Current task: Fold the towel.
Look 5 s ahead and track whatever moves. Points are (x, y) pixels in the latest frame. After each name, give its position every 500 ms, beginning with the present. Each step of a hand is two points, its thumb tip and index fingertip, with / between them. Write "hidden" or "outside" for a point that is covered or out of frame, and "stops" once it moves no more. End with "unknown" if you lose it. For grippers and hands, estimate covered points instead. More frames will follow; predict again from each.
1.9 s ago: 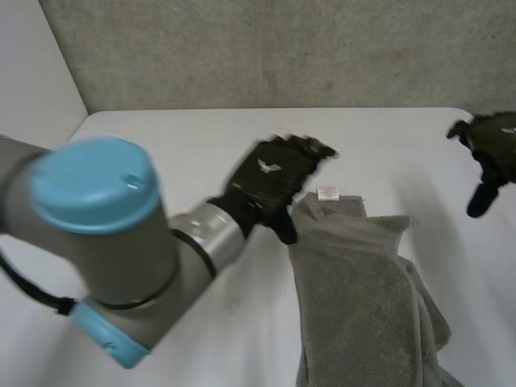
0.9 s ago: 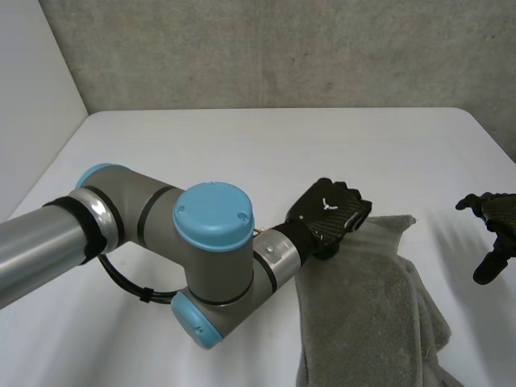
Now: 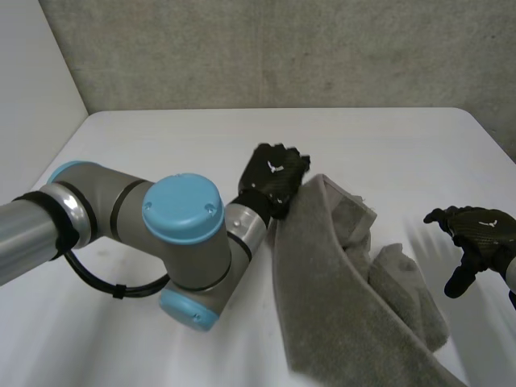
grey towel: (355, 297) (355, 299) (355, 299) (355, 298) (355, 298) (320, 281) (263, 254) (260, 255) (266, 192) (229, 215) (217, 231)
left hand: (290, 208)/(306, 173) (308, 247)/(345, 197) (312, 246)/(346, 208) (307, 239)/(335, 211) (310, 236)/(337, 209) (246, 222)/(264, 198) (131, 205)/(137, 182) (126, 238)/(132, 216) (124, 109)/(130, 89) (159, 235)/(168, 208) (179, 301)/(198, 254)
right hand: (451, 293)/(426, 220) (450, 297)/(425, 224) (448, 301)/(422, 229) (447, 304)/(420, 232) (447, 307)/(420, 235) (421, 315)/(387, 239) (377, 327)/(334, 244) (330, 351)/(302, 283) (345, 145)/(337, 121) (357, 216)/(342, 192) (386, 249)/(370, 224)

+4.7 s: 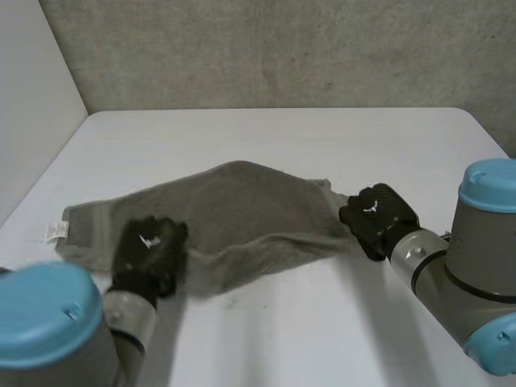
grey towel: (214, 224) (219, 236) (225, 248) stops
left hand: (173, 285)/(184, 256) (172, 300)/(198, 253) (155, 297)/(199, 253) (155, 291)/(195, 253) (152, 281)/(186, 248) (149, 278)/(180, 244) (130, 255)/(162, 213) (144, 295)/(186, 243) (147, 291)/(182, 252) (145, 275)/(169, 249) (135, 274)/(159, 247)
right hand: (361, 244)/(344, 221) (388, 250)/(373, 225) (394, 253)/(381, 228) (395, 255)/(381, 230) (393, 258)/(379, 234) (394, 257)/(380, 233) (397, 254)/(382, 229) (394, 259)/(380, 235) stops

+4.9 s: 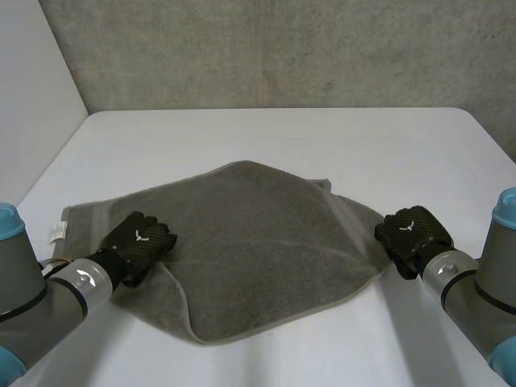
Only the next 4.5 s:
grey towel: (226, 250) (223, 240) (212, 233) (209, 226) (236, 189) (260, 173) (271, 185) (282, 198) (275, 210) (268, 223)
left hand: (143, 277)/(167, 251) (105, 260)/(126, 231) (64, 260)/(81, 235) (66, 239)/(81, 215) (41, 151)/(54, 126) (52, 129)/(64, 106) (100, 179)/(111, 160) (147, 230)/(157, 215) (126, 227)/(136, 212) (105, 224)/(115, 209)
right hand: (393, 261)/(379, 236) (397, 261)/(381, 237) (389, 276)/(375, 256) (398, 233)/(388, 214) (460, 124)/(445, 108) (487, 102)/(470, 89) (468, 168)/(454, 157) (450, 234)/(439, 225) (443, 224)/(431, 214) (435, 213)/(424, 204)

